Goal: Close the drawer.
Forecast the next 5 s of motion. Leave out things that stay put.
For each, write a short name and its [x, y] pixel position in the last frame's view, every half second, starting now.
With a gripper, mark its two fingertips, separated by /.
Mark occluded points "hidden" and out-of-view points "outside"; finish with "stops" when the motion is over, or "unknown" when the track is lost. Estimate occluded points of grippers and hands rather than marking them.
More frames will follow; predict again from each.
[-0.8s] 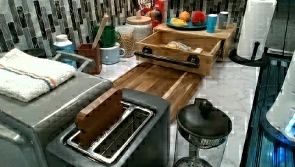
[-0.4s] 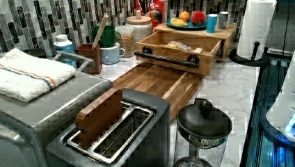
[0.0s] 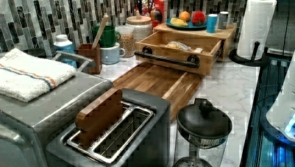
wooden drawer with black handle: [178, 53] [178, 53] [178, 53] [178, 53] [178, 53] [178, 53] [179, 52] [180, 51] [181, 51] [183, 49] [186, 46]
black robot gripper: [141, 15]/[150, 13] [141, 27]/[160, 22] [153, 45]/[163, 40] [148, 54]/[152, 51] [146, 59]/[148, 57] [146, 68]/[148, 65] [152, 69]/[154, 66] [158, 68]/[160, 65] [165, 66]/[167, 64] [170, 63]/[172, 61] [173, 58]/[175, 56]

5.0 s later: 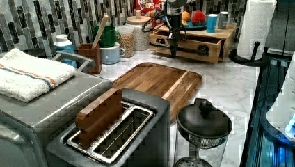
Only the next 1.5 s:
black robot gripper: [173, 58]/[175, 56] [178, 55]/[180, 53] stops

